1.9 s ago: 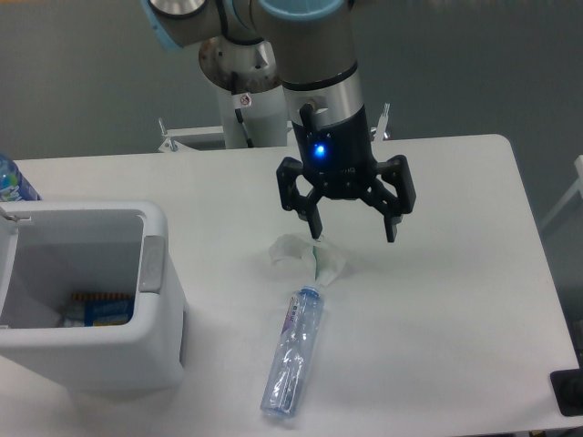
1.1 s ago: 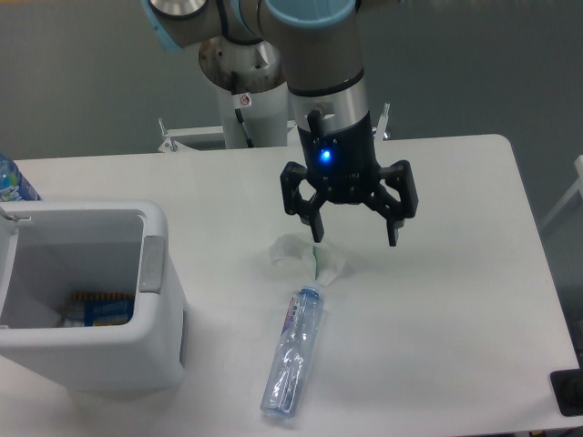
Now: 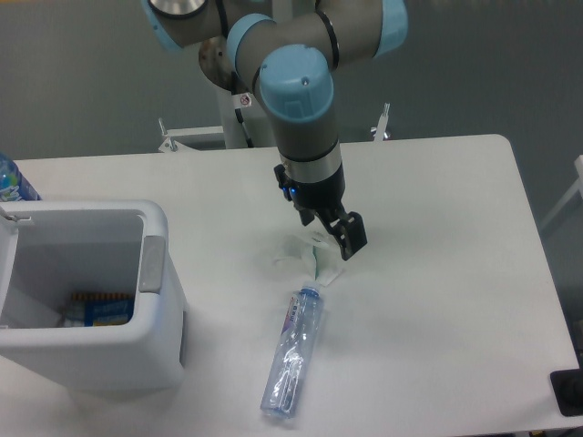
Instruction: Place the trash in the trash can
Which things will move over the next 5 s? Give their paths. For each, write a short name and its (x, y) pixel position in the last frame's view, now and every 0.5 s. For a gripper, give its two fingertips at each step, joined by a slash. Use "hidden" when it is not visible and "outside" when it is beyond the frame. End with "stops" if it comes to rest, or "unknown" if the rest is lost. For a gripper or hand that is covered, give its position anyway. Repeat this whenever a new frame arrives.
crumpled white plastic wrapper: (310, 258) (310, 258) (310, 258) (310, 258) (310, 258) (313, 260) (325, 259) (314, 250) (285, 258) (228, 264) (134, 264)
gripper: (347, 255)/(309, 224) (333, 254)/(310, 215) (332, 255)/(313, 214) (331, 261)/(313, 220) (330, 260)/(315, 228) (328, 254)/(318, 237) (324, 246)/(322, 242) (322, 221)/(319, 217) (290, 231)/(285, 227) (235, 222)/(227, 218) (136, 224)/(128, 220)

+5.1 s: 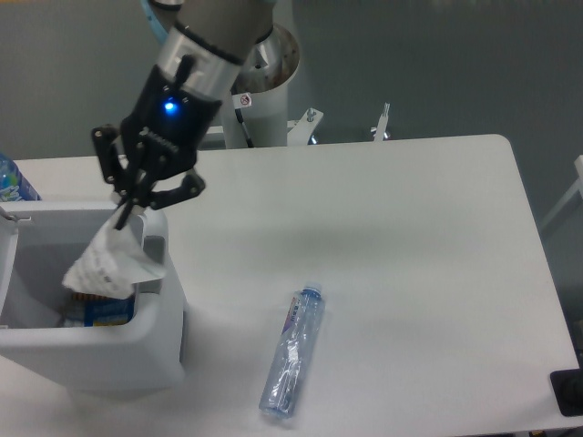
crumpled white plastic wrapper: (111, 264) (88, 269) (115, 293) stops
gripper: (122, 226)/(115, 221) (106, 239)/(52, 202) (136, 247)/(65, 208) (249, 307)/(177, 285) (342, 331)/(276, 319) (338, 380)/(279, 367) (316, 395)/(261, 380) (307, 400)/(255, 386) (308, 403)/(257, 389) (304, 405)/(254, 390) (301, 404)/(261, 392)

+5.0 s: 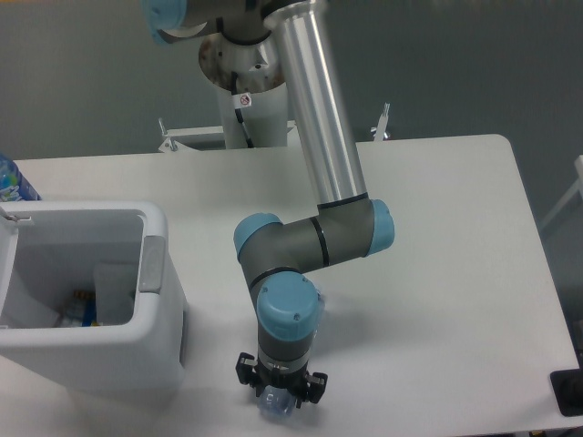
clear plastic bottle: (293, 354) (293, 354) (300, 356) (312, 362) (324, 367) (281, 356) (158, 326) (65, 313) (73, 308) stops
gripper: (301, 404)/(261, 392) (298, 403)/(264, 394) (302, 402)/(270, 393) (308, 406)/(275, 397) (362, 435)/(313, 432) (322, 398)/(265, 394) (176, 367)/(115, 357) (72, 359)/(11, 343) (73, 355)/outside (172, 337)/(79, 318) (315, 317)/(231, 318)

